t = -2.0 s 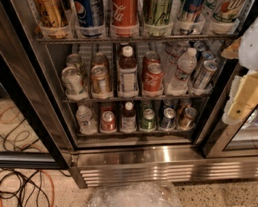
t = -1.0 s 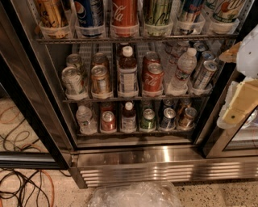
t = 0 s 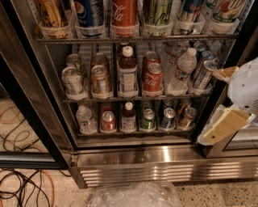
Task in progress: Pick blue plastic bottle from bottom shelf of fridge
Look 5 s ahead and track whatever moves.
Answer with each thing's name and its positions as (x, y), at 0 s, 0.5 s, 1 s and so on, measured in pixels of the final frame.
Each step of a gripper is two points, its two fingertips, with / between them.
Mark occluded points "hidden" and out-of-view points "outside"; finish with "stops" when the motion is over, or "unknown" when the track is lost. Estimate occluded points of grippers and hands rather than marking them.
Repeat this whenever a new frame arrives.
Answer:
robot gripper: (200, 142)/(212, 74) (183, 151)/(201, 87) (178, 148)/(197, 87) (169, 147)/(193, 89) (162, 150)/(190, 95) (158, 152)/(188, 98) (154, 155)/(186, 102) (149, 159)/(185, 112) (145, 163)/(183, 122) (136, 167)/(175, 130) (117, 168)/(154, 132)

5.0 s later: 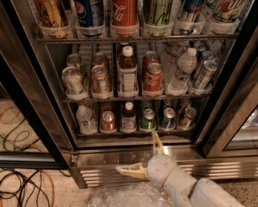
robot gripper: (117, 168)/(154, 132) (110, 170)/(146, 137) (111, 168)/(147, 137) (114, 164)/(149, 136) (117, 160)/(153, 135) (118, 157)/(153, 134) (119, 155)/(153, 132) (120, 153)/(151, 133) (124, 146)/(144, 134) (124, 145)/(144, 133) (125, 143)/(146, 131)

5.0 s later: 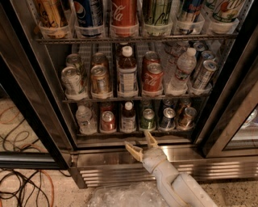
white-capped plastic tea bottle: (127, 107) (127, 107) (127, 107) (127, 107) (127, 107) (126, 106) (125, 106) (124, 106) stops
robot gripper: (125, 143)/(146, 131) (122, 138)/(143, 127) (120, 132)/(138, 121) (119, 128)/(137, 118) (118, 125)/(136, 116) (117, 121)/(136, 114) (117, 119)/(136, 114) stops

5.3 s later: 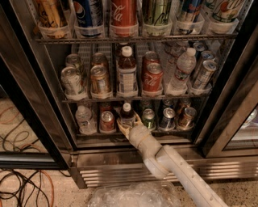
blue-label plastic tea bottle: (127, 117) (127, 116) (127, 116) (127, 117) (128, 119) (130, 121) (127, 122) (131, 123) (134, 125) stops
white-capped plastic tea bottle: (121, 107) (121, 107) (121, 107) (120, 108) (119, 109) (121, 115) (116, 137) hidden hidden hidden hidden
robot gripper: (118, 119)/(134, 112) (117, 118)/(134, 111) (117, 118)/(134, 111) (117, 118)/(135, 111) (117, 119)/(136, 111) (120, 122)/(138, 113) (118, 129)/(135, 116) (121, 132)/(138, 120) (124, 135)/(141, 123) (126, 137)/(143, 125) (126, 138)/(143, 124)

